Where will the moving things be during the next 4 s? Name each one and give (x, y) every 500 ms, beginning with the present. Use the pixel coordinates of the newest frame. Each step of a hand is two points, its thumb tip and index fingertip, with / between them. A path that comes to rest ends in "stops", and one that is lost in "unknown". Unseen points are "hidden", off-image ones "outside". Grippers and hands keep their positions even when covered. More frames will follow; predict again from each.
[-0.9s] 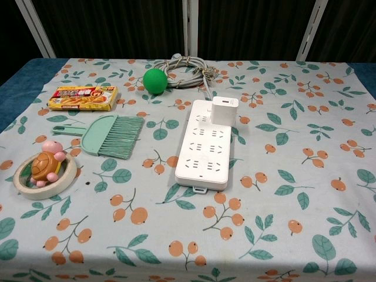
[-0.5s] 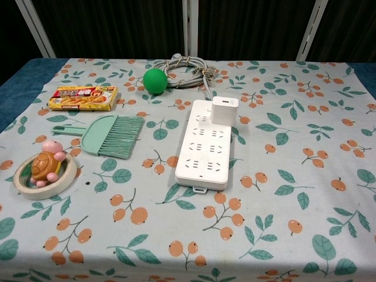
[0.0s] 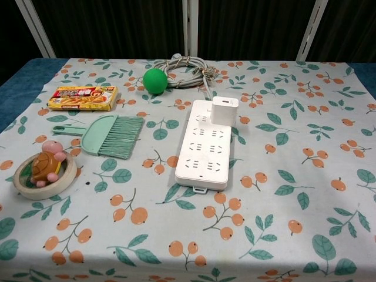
white USB charger: (224, 111) (224, 111) (224, 111) (224, 111) (225, 111) (225, 111) (228, 109) (233, 102) (269, 96)
left robot hand: outside (139, 170)/(182, 132) (173, 183)/(213, 150) (175, 194)/(215, 160) (177, 197)/(216, 162) (178, 195)/(216, 161) (179, 193)/(217, 159) (180, 193)/(217, 158) (171, 166)/(201, 126)
right robot hand: outside (275, 95)/(235, 49) (232, 110)/(195, 73) (227, 122)/(193, 87) (224, 125)/(198, 104) (220, 120)/(210, 116) (223, 118)/(213, 114) (227, 108)/(217, 105) (263, 101)/(253, 98)

